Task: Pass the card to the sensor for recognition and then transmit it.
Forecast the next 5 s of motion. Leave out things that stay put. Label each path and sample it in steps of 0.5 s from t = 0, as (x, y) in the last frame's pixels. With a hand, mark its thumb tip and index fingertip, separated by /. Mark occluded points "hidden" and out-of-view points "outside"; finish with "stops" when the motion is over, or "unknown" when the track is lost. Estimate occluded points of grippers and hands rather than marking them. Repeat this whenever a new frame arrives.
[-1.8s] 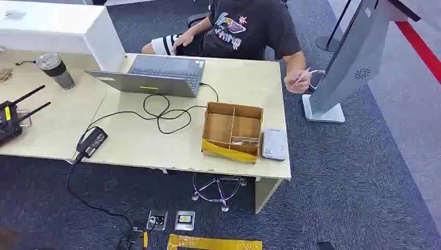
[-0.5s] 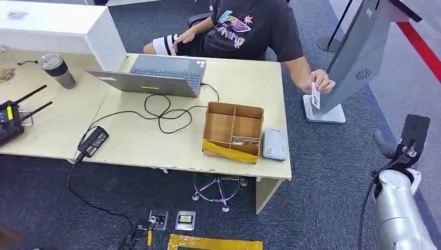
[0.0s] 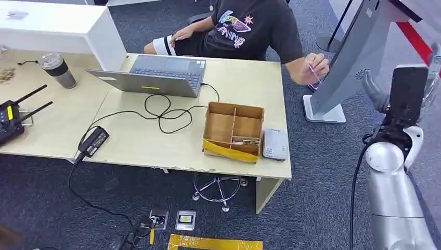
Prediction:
white ID card: (314, 73) (284, 48) (256, 63) (228, 79) hidden (237, 85) (244, 89) (251, 92) hidden hidden hidden
right robot hand: (367, 70)/(435, 44) (265, 82)/(298, 22) (245, 86)/(267, 32) (225, 90)/(235, 41) (227, 92)/(237, 51) (231, 87)/(234, 66) (241, 92)/(245, 77) (252, 97)/(256, 87) (271, 110)/(275, 103) (296, 128)/(301, 120) (307, 139)/(312, 131)
left robot hand: (149, 231)/(141, 224) (150, 228)/(143, 220) (150, 226)/(143, 218) (150, 224)/(144, 215) (150, 224)/(144, 215) (150, 224)/(144, 215) (149, 225)/(143, 217) (148, 226)/(142, 218) (147, 228)/(141, 220) stops
human hand on the right: (308, 66)/(314, 66) (276, 48)/(280, 38) (253, 61)/(252, 57) (229, 75)/(224, 76) (231, 80)/(225, 82) (234, 82)/(227, 82) (227, 69)/(224, 72) (221, 56)/(221, 61) (217, 51)/(219, 58) (215, 53)/(217, 60) (214, 54)/(216, 61)

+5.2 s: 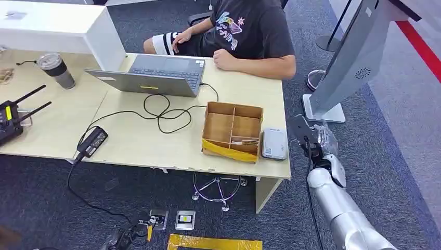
white ID card: hidden hidden hidden hidden hidden hidden (303, 27) hidden hidden hidden (238, 54)
right robot hand: (302, 139)/(308, 131) (290, 139)/(296, 130) (281, 143)/(287, 135) (285, 142)/(291, 135) (289, 142)/(295, 134) (298, 104)/(304, 96) (312, 40)/(316, 31) (285, 36)/(289, 29) (278, 50)/(312, 23) (288, 62)/(321, 24) (301, 72)/(324, 28)
left robot hand: (147, 229)/(141, 222) (147, 229)/(141, 221) (147, 229)/(141, 221) (147, 228)/(141, 221) (148, 227)/(142, 220) (149, 227)/(143, 219) (151, 226)/(146, 218) (157, 223)/(152, 214) (162, 221)/(156, 212) stops
human hand on the right: (214, 54)/(216, 61) (214, 54)/(216, 61) (214, 54)/(216, 61) (214, 54)/(216, 61) (214, 54)/(216, 61) (229, 47)/(227, 59) (253, 36)/(246, 55) (270, 31)/(252, 46) (275, 47)/(263, 60) (263, 51)/(254, 62) (247, 50)/(239, 59)

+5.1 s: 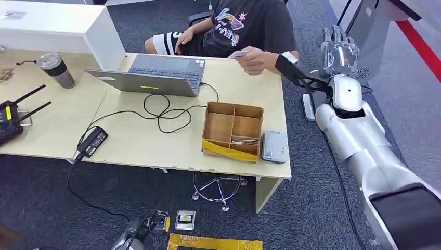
white ID card: (238, 54) (236, 67) (233, 81) (232, 86) stops
right robot hand: (303, 75)/(325, 28) (299, 88)/(329, 39) (296, 102)/(333, 50) (277, 120)/(305, 66) (249, 141)/(254, 86) (243, 140)/(252, 96) (241, 143)/(253, 104) (243, 147)/(254, 109) (241, 149)/(252, 112) (239, 150)/(249, 113) (239, 148)/(247, 115)
left robot hand: (165, 222)/(160, 212) (158, 227)/(151, 219) (150, 232)/(143, 225) (147, 234)/(139, 227) (147, 233)/(140, 227) (149, 230)/(142, 224) stops
human hand on the right: (244, 50)/(236, 59) (235, 51)/(230, 58) (226, 51)/(225, 57) (222, 51)/(223, 57) stops

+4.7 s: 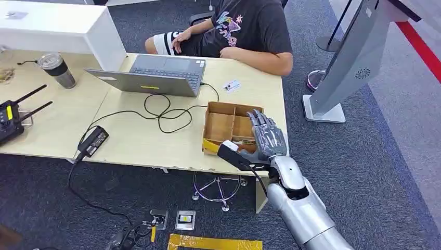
brown card: (246, 141) (246, 141) (246, 141) (246, 141) (246, 141) (246, 141) (247, 141) (248, 140) (264, 104) (296, 72) (293, 55)
right robot hand: (238, 150)/(248, 113) (240, 146)/(246, 117) (241, 144)/(244, 122) (243, 143)/(245, 129) (244, 143)/(245, 135) (245, 143)/(246, 139) (246, 143)/(247, 138) (247, 142)/(247, 137) (260, 104)/(260, 99) (292, 75)/(293, 68) (292, 59)/(293, 52)
human hand on the right: (222, 51)/(223, 57) (222, 51)/(223, 57) (222, 51)/(223, 57) (222, 51)/(223, 57) (222, 51)/(223, 57) (223, 51)/(223, 57) (223, 51)/(223, 57) (222, 50)/(223, 56) (220, 46)/(220, 53) (248, 37)/(241, 46) (284, 38)/(263, 55)

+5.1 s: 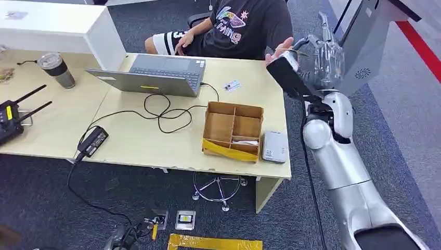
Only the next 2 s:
brown card: (292, 51) (267, 54) (263, 68) (256, 66) (254, 97)
right robot hand: (291, 56)/(293, 49) (262, 58)/(263, 52) (258, 71)/(259, 65) (298, 77)/(315, 62) (342, 126)/(377, 111)
human hand on the right: (291, 39)/(267, 57) (269, 48)/(259, 50) (265, 63)/(262, 70) (260, 60)/(256, 67) (260, 90)/(260, 97)

